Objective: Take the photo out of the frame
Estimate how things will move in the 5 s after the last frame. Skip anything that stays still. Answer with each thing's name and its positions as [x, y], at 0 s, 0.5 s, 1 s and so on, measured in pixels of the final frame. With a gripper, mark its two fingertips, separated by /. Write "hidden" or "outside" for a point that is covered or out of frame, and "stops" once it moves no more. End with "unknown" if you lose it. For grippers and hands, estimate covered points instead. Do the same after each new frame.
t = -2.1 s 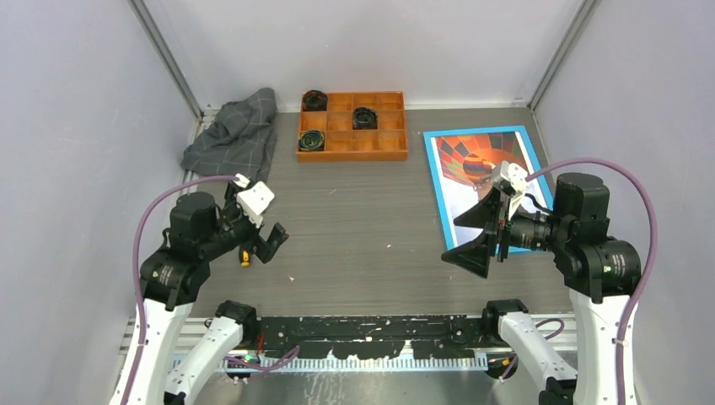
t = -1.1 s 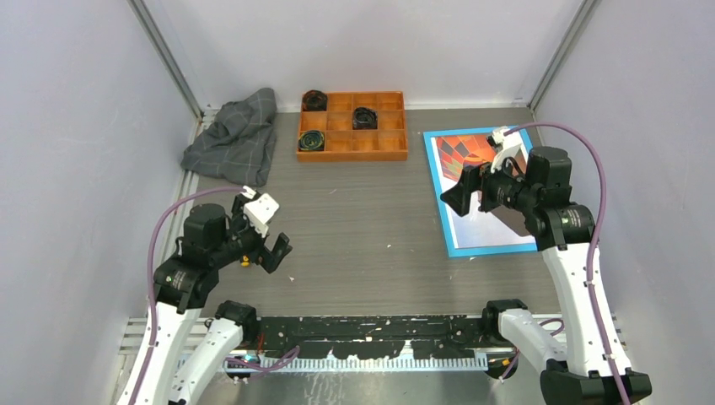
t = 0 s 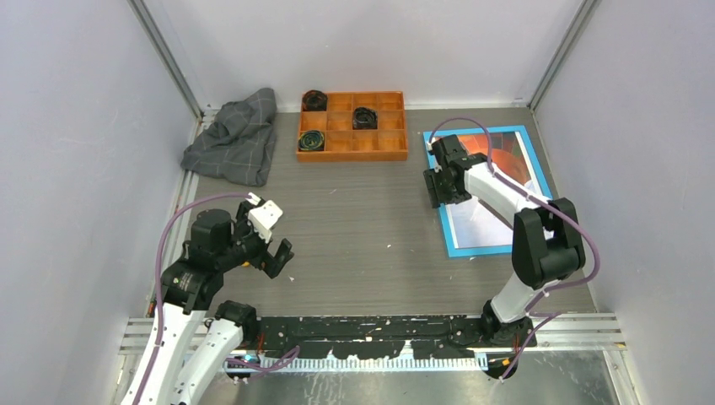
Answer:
blue picture frame with photo: [489, 189] [489, 189] [489, 189] [489, 189] [489, 189] [492, 194] [495, 200] [497, 211] stops
robot's left gripper: [268, 227]/[294, 252] [267, 226]/[293, 251] [267, 226]/[293, 251] [266, 226]/[292, 251] [268, 226]/[293, 252] [273, 224]/[296, 251] [278, 187]/[302, 215] [286, 175]/[311, 201] [286, 183]/[310, 209] [273, 203]/[297, 230] [274, 207]/[298, 235]
robot's right gripper: [437, 206]/[456, 202] [433, 212]/[448, 208] [434, 213]/[449, 209] [437, 214]/[448, 211] [441, 213]/[448, 212] [449, 219]/[455, 217] [458, 229]/[464, 226] [462, 239]/[462, 238] [443, 229]/[452, 222] [431, 217]/[441, 210] [433, 217]/[442, 210]

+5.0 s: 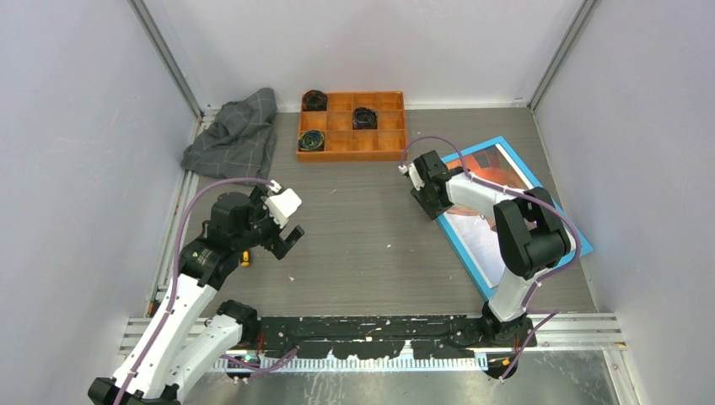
blue picture frame with photo: [497, 211] [494, 210] [490, 208] [486, 215] [475, 223] [456, 227] [437, 232] [422, 232] stops
robot's left gripper: [274, 207]/[298, 235] [274, 207]/[298, 235] [275, 208]/[299, 235] [275, 211]/[298, 238] [272, 210]/[295, 239] [273, 214]/[295, 244] [277, 210]/[298, 238] [291, 215]/[307, 245] [318, 226]/[324, 260] [337, 237]/[336, 272] [342, 240]/[340, 273]
robot's right gripper: [434, 216]/[441, 210] [433, 216]/[437, 211] [434, 222]/[438, 216] [438, 243]/[440, 236] [433, 267]/[433, 259] [432, 283]/[431, 275] [418, 290]/[416, 282] [399, 292]/[394, 264] [422, 285]/[422, 259] [428, 292]/[429, 268] [427, 290]/[428, 272]

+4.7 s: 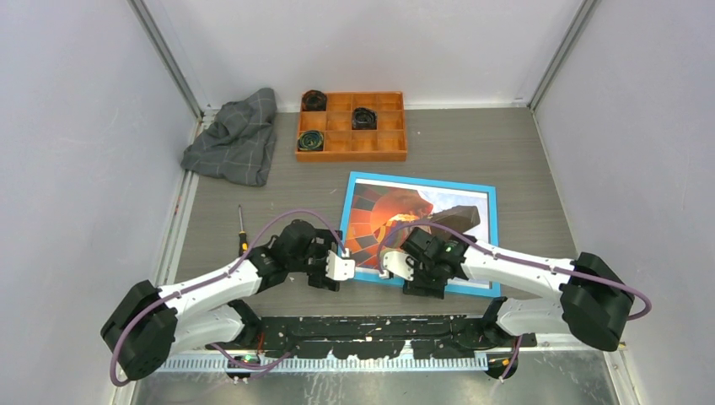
blue picture frame with photo: [419, 232] [416, 228] [414, 224] [412, 220] [412, 217] [412, 214] [411, 210] [408, 200] [404, 198] [402, 201] [399, 206]
robot's left gripper: [339, 240]/[337, 274] [346, 244]/[340, 276] [348, 252]/[339, 285] [344, 235]/[339, 269] [342, 228]/[342, 246] [343, 225]/[344, 235] [343, 221]/[343, 232] [341, 217]/[342, 227] [334, 200]/[339, 235] [294, 164]/[311, 201] [265, 162]/[290, 197]
robot's right gripper: [429, 293]/[430, 273] [428, 289]/[428, 279] [424, 284]/[424, 279] [412, 271]/[413, 265] [409, 264]/[410, 259] [413, 261]/[416, 245] [423, 257]/[429, 225] [426, 235]/[428, 212] [426, 224]/[427, 214] [416, 215]/[418, 205] [413, 206]/[416, 197]

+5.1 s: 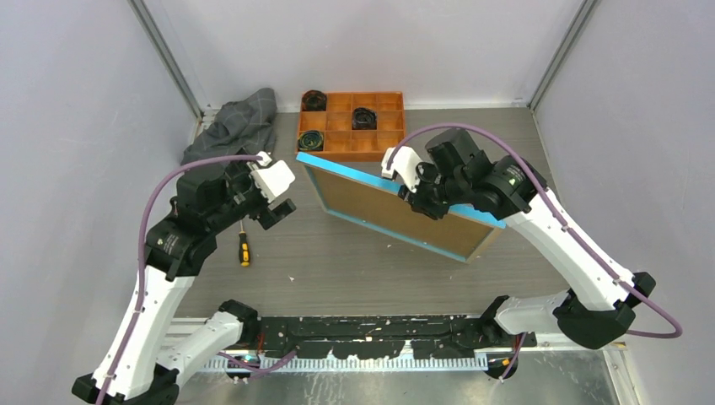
blue picture frame with photo: [399, 207] [392, 209] [385, 211] [377, 214] [370, 220] [363, 226] [359, 231] [356, 235] [359, 238] stops
robot's left gripper: [263, 163]/[289, 198] [271, 183]/[294, 214] [278, 190]/[295, 216] [282, 192]/[297, 220] [268, 186]/[289, 209] [263, 185]/[286, 205] [253, 191]/[280, 213] [254, 205]/[281, 228] stops
robot's right gripper: [413, 207]/[417, 198] [413, 210]/[417, 202] [402, 199]/[405, 192] [389, 192]/[391, 185] [386, 180]/[388, 175] [386, 187]/[389, 183] [382, 195]/[384, 192] [379, 193]/[381, 192] [386, 197]/[392, 192] [393, 195]/[403, 185] [392, 250]/[399, 218]

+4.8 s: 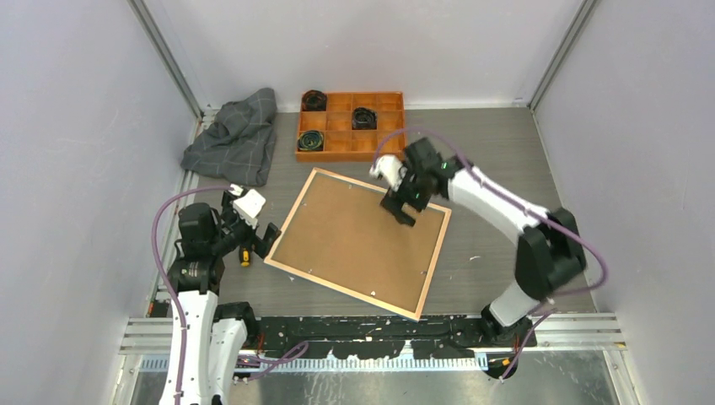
blue picture frame with photo: [361, 241] [361, 241] [361, 241] [363, 233] [367, 218] [370, 212] [372, 210] stops
robot's left gripper: [253, 208]/[280, 231] [246, 214]/[275, 236] [243, 219]/[273, 241] [243, 221]/[273, 242] [240, 217]/[270, 235] [220, 200]/[250, 210] [224, 204]/[250, 210] [232, 212]/[253, 216] [237, 229]/[258, 232] [238, 236]/[257, 240] [245, 243]/[249, 244]
robot's right gripper: [400, 221]/[413, 194] [388, 295]/[385, 260] [381, 313]/[376, 277] [383, 300]/[379, 267] [403, 276]/[404, 242] [415, 262]/[420, 229] [420, 251]/[431, 220] [417, 245]/[431, 214] stops

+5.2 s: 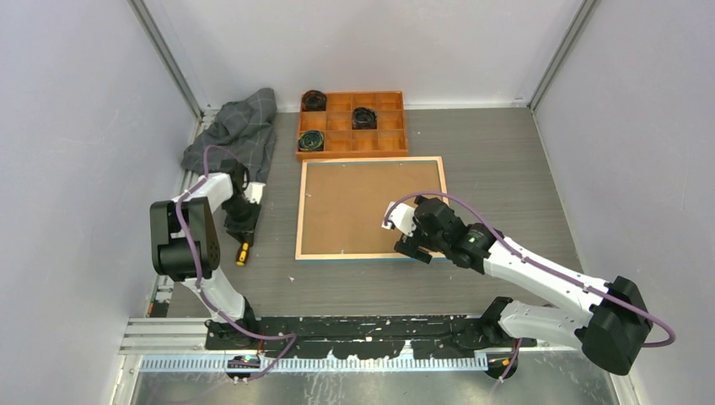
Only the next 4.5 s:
yellow and black screwdriver: [246, 237] [255, 151] [274, 135] [276, 146] [275, 148] [274, 149] [274, 150] [313, 186] [365, 233] [374, 236]
robot's left gripper: [246, 242]/[251, 243] [259, 159]/[264, 160] [286, 143]/[288, 143] [288, 155]/[289, 156] [286, 155]/[287, 156] [285, 156]/[286, 157] [284, 156]/[285, 157] [270, 145]/[284, 157] [304, 171]/[316, 192] [334, 216]/[336, 239]
robot's right gripper: [417, 244]/[431, 213] [402, 219]/[422, 187] [357, 206]/[370, 174] [308, 187]/[322, 176] [295, 175]/[302, 173] [293, 180]/[299, 181] [291, 184]/[292, 184] [354, 195]/[358, 188] [401, 248]/[403, 237] [405, 250]/[407, 239]

